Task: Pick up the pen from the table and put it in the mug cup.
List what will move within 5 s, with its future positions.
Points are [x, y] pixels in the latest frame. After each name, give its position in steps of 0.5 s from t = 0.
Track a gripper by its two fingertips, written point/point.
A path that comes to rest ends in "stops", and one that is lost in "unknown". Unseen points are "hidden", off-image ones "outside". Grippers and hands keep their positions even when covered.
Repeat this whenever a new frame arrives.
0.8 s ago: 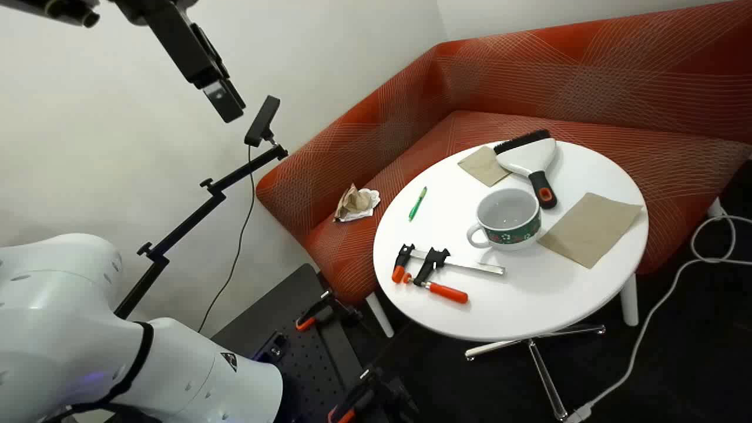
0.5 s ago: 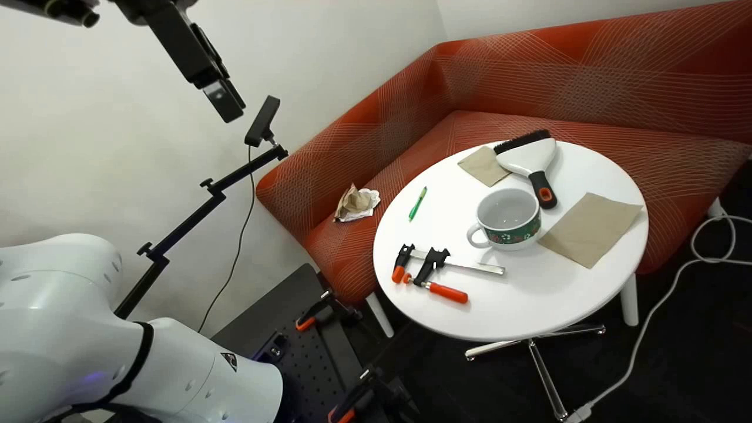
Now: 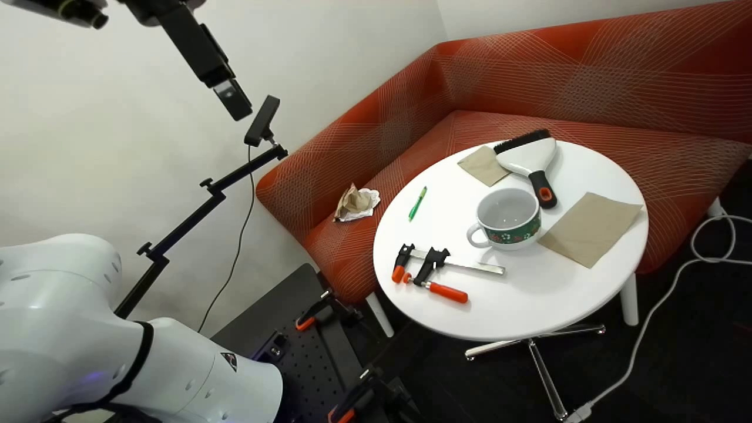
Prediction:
gripper: [249, 115]/[248, 109] [317, 118]/[299, 118] [356, 126]/[332, 128] [359, 131]/[335, 133] [367, 134]/[342, 136] [385, 158]/[359, 158] [405, 168]/[379, 168] [423, 177]/[397, 177] [429, 185]/[403, 184] [431, 192]/[406, 191] [434, 198]/[410, 197]

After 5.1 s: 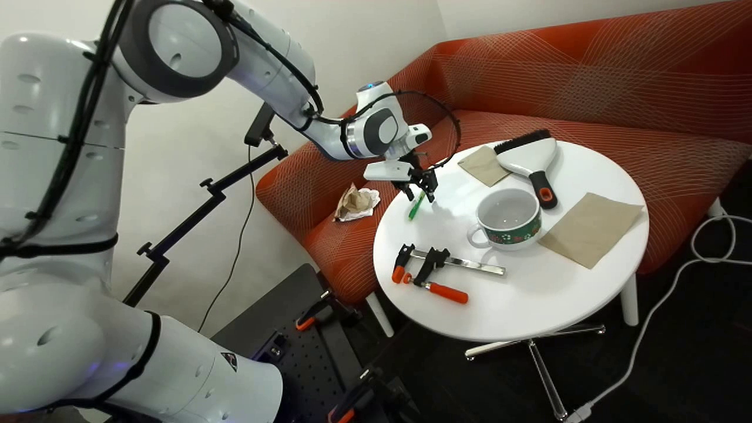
green pen: [417, 203] [420, 203] [422, 188] [420, 161] [412, 145] [408, 134] [448, 129] [486, 124] [501, 136] [513, 156] [522, 178]
gripper: [432, 199]/[413, 198] [427, 199]/[422, 199] [429, 191]/[426, 191] [426, 151]/[423, 151] [413, 125]/[410, 125] [416, 131]/[413, 130] [454, 126]/[452, 125] [492, 121]/[491, 120] [507, 130]/[507, 127] [515, 156]/[517, 153] [523, 178]/[526, 176]

